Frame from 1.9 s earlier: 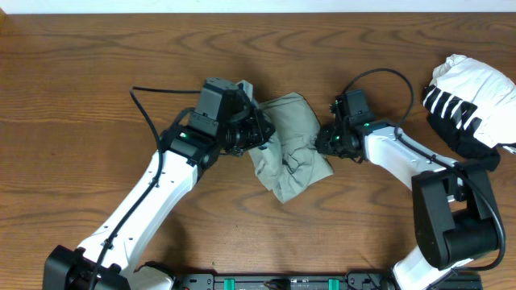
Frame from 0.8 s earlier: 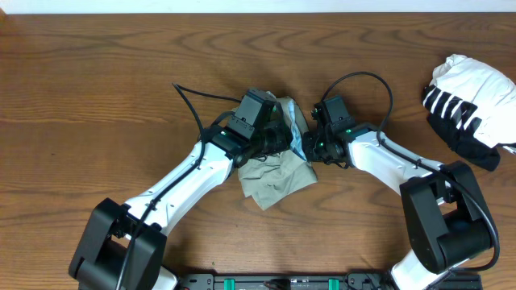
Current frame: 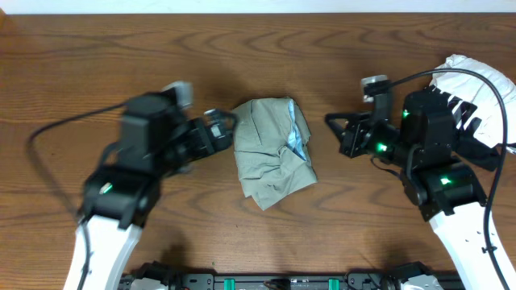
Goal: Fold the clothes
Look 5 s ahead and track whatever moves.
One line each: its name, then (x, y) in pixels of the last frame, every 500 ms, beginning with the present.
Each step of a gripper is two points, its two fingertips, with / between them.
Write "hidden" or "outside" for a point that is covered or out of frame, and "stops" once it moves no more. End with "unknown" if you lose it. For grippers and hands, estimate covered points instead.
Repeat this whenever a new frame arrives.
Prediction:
khaki shorts: (272, 151) (272, 151) (273, 151) (273, 151) (275, 150) (276, 149) (277, 149) (278, 149) (284, 149) (293, 150) (295, 150)
robot's left gripper: (197, 133)/(231, 121) (167, 162)/(199, 141) (167, 165)/(199, 143) (166, 165)/(198, 143) (166, 165)/(198, 142) (167, 171)/(200, 148) stops
robot's right gripper: (321, 119)/(321, 119) (258, 147)/(258, 147) (269, 169)/(269, 169) (281, 122)/(281, 122) (274, 109)/(274, 109) (281, 120)/(281, 120) (294, 108)/(294, 108) (275, 161)/(275, 161) (304, 170)/(304, 170) (328, 157)/(328, 157) (351, 138)/(351, 138)

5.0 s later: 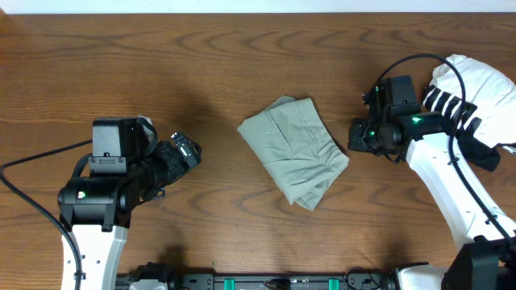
khaki shorts: (295, 150) (296, 150) (298, 149) (313, 152) (313, 152) (313, 152) (313, 152) (315, 152) (296, 133) (223, 87) (164, 56)
robot's left gripper: (168, 172)/(200, 149) (168, 172)/(200, 149) (168, 172)/(200, 149) (171, 172)/(204, 150) (229, 178)/(260, 161) (268, 177)/(297, 161) (278, 170)/(306, 155) (289, 163)/(305, 154) (286, 146)/(287, 146) (195, 102)/(195, 101) (160, 66)/(160, 65)
robot's right gripper: (352, 138)/(352, 138) (333, 148)/(333, 148) (341, 161)/(341, 161) (362, 137)/(368, 139) (346, 133)/(386, 143) (345, 139)/(386, 147) (345, 141)/(386, 149) (346, 144)/(387, 152) (347, 154)/(389, 162) (349, 161)/(390, 169) (348, 158)/(390, 166)

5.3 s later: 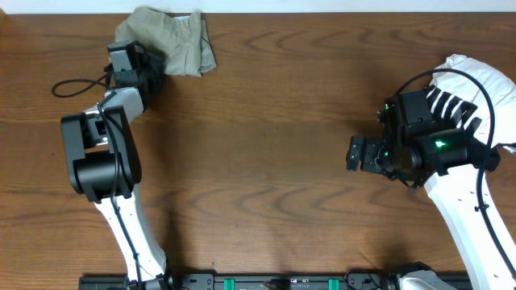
robot's left gripper: (158, 63)/(158, 62) (149, 71)/(155, 42) (148, 65)/(158, 36) (145, 26)/(145, 25) (161, 49)/(162, 48) (156, 21)/(156, 20) (181, 39)/(182, 38) (170, 23)/(171, 23) (131, 27)/(132, 26) (130, 44)/(132, 43) outside

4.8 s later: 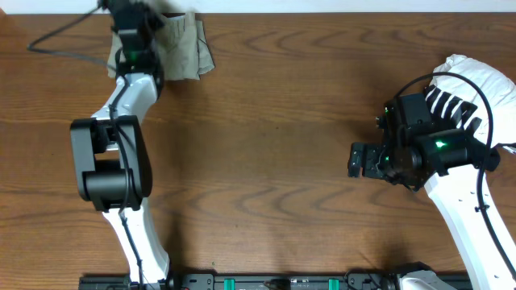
robot's left gripper: outside (140, 18)/(143, 16) (136, 38)/(139, 36) (149, 6)/(152, 6) (170, 29)/(174, 28) (178, 17)/(181, 16) (197, 31)/(200, 31) (198, 18)/(209, 17) (130, 0)/outside (117, 134)/(171, 125) (112, 218)/(165, 220)
robot's right gripper: (349, 164)/(392, 171) (349, 163)/(391, 170) (349, 161)/(391, 168) (349, 162)/(391, 168) (349, 163)/(391, 170) (349, 164)/(391, 170) (349, 164)/(391, 170) (349, 162)/(391, 168) (348, 160)/(389, 165) (363, 186)/(406, 188) (376, 205)/(421, 204)

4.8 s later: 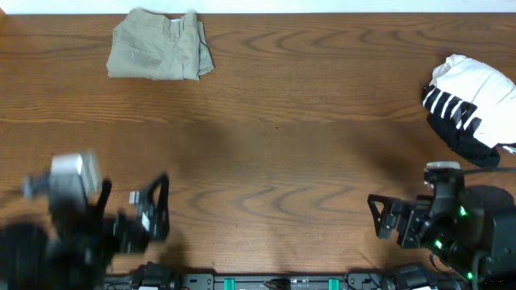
robot's left gripper: (114, 180)/(167, 177) (122, 242)/(171, 249) (139, 234)/(183, 238) stops
robot's right gripper: (370, 198)/(414, 198) (389, 223)/(435, 219) (405, 223)/(454, 222) (420, 208)/(469, 213) (432, 202)/(476, 217) (433, 188)/(479, 208) (405, 164)/(448, 173) (394, 153)/(435, 154) (385, 155)/(429, 149) (377, 158)/(422, 153) (379, 161)/(422, 161)

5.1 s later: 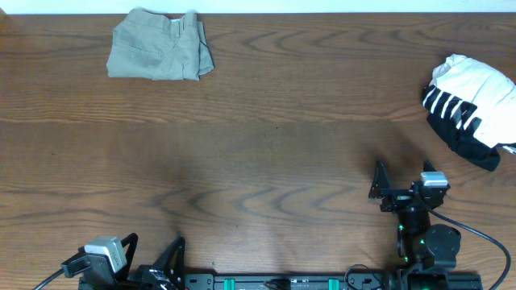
robot's left gripper: (139, 234)/(184, 238) (139, 234)/(184, 238) (137, 225)/(182, 230) (153, 163)/(194, 168) (151, 163)/(194, 171) (154, 158)/(197, 167) stops

